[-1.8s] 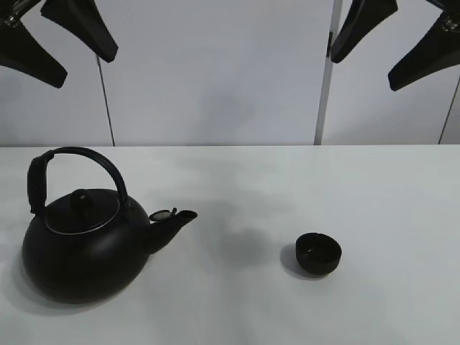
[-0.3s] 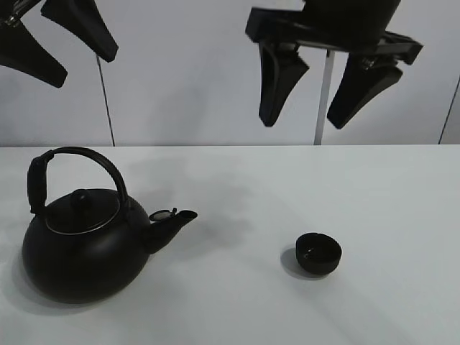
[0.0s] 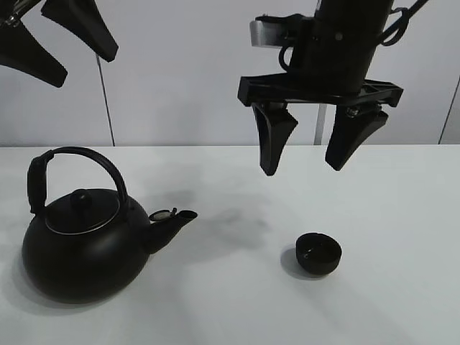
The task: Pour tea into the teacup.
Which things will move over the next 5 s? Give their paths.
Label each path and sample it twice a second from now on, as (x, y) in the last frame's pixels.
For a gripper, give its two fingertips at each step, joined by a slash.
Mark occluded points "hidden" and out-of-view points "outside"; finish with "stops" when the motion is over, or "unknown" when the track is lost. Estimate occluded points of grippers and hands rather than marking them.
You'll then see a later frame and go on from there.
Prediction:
small black teacup: (318, 254) (318, 254) (318, 254) (318, 254) (318, 254) (312, 247) (289, 234) (263, 236) (248, 249) (245, 252) (243, 252)
right gripper: (270, 174)/(335, 169) (273, 198)/(342, 187) (276, 222)/(347, 206) (278, 248)/(347, 231) (280, 274)/(346, 256) (285, 267)/(335, 255) (267, 252)/(310, 244) (241, 254)/(285, 245) (228, 268)/(271, 257) (223, 272)/(271, 259) (216, 252)/(270, 239)

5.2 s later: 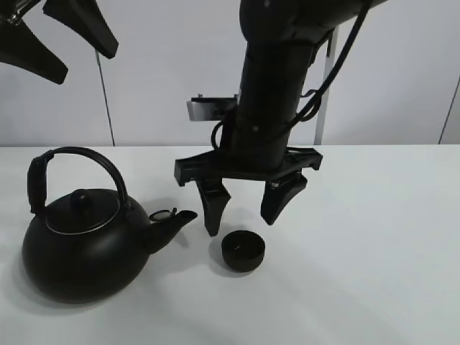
left gripper: (61, 82)/(111, 57) (61, 81)/(111, 56) (61, 81)/(111, 55) (62, 80)/(111, 55) (62, 79)/(112, 54) (63, 64)/(112, 39) (64, 49)/(113, 24) outside outside outside outside
right gripper: (213, 235)/(268, 224) (259, 152)/(318, 153) (289, 142)/(351, 145) (319, 132)/(383, 137) (335, 127)/(399, 133) (334, 127)/(398, 132) (328, 118)/(392, 125) (318, 103)/(379, 110) (308, 87)/(367, 96) (300, 72)/(357, 82) (296, 58)/(351, 69)

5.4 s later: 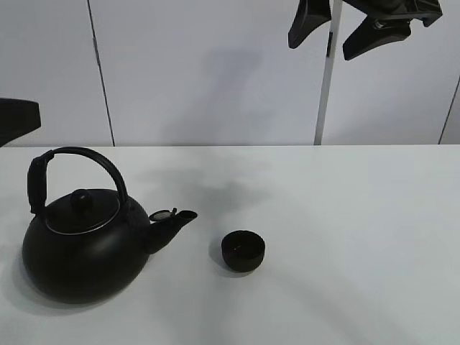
black teapot: (92, 236) (92, 236) (92, 236) (92, 236) (92, 236) (91, 236) (90, 236) (88, 185) (108, 170) (121, 173) (147, 183)
left gripper: (39, 122)/(34, 109) (28, 160)/(28, 145) (33, 219)/(51, 189) (41, 216)/(60, 183) (37, 205)/(53, 172) (44, 211)/(55, 175) (51, 218)/(57, 178) (52, 163)/(56, 126) (77, 138)/(75, 109) (97, 136)/(86, 114) (130, 150)/(113, 125)
right gripper: (292, 47)/(346, 59) (294, 53)/(348, 64) (295, 60)/(351, 70) (295, 65)/(352, 77) (291, 67)/(348, 81) (291, 67)/(348, 82) (291, 67)/(348, 82) (292, 69)/(348, 84) (289, 68)/(345, 84) (286, 71)/(344, 89) (287, 75)/(345, 93)

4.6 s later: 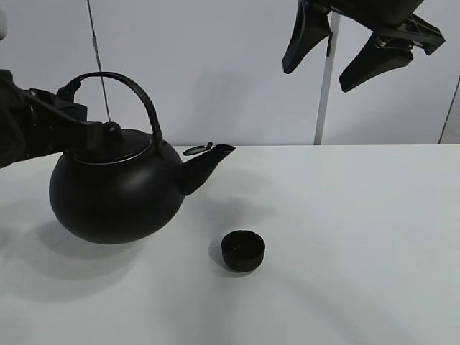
black teapot: (123, 174) (156, 187) (155, 187) (151, 192) (150, 213) (135, 220) (137, 216) (140, 215) (140, 216) (137, 219) (137, 219)
left gripper: (101, 136)/(86, 115) (141, 155)/(124, 130) (146, 160)/(127, 128) (140, 169)/(126, 132) (143, 191)/(128, 153) (125, 202)/(113, 161) (129, 198)/(115, 156) (133, 198)/(119, 154) (134, 201)/(121, 155) (132, 206)/(121, 157) (131, 206)/(121, 157)

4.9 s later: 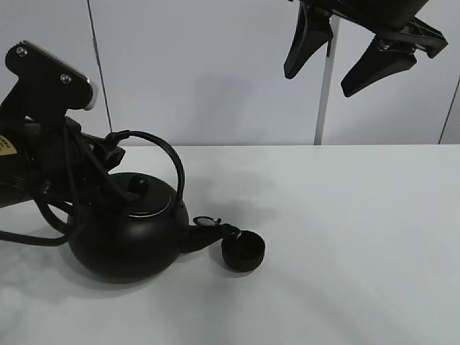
black teapot: (137, 219) (135, 218) (134, 217) (141, 212) (133, 217) (122, 224) (119, 228) (118, 230) (117, 232) stops
left gripper: (132, 206)/(121, 157) (129, 206)/(119, 156) (129, 206)/(120, 155) (135, 193)/(119, 152) (123, 194)/(106, 159) (108, 199)/(90, 167) (104, 203)/(87, 171) (103, 207)/(87, 173) (103, 209)/(88, 175) (109, 200)/(96, 169) (92, 214)/(90, 180)

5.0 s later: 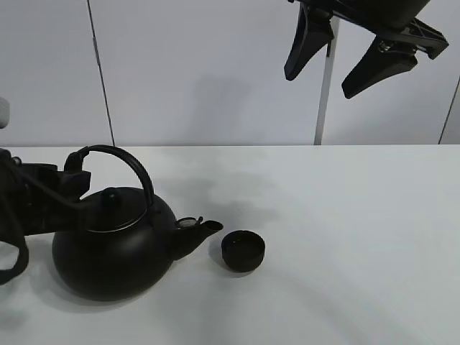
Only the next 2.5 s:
left gripper: (90, 216)/(89, 181) (68, 99)/(62, 82) (105, 19)/(160, 2) (109, 43)/(167, 22) (113, 68)/(175, 43) (117, 92)/(183, 63)

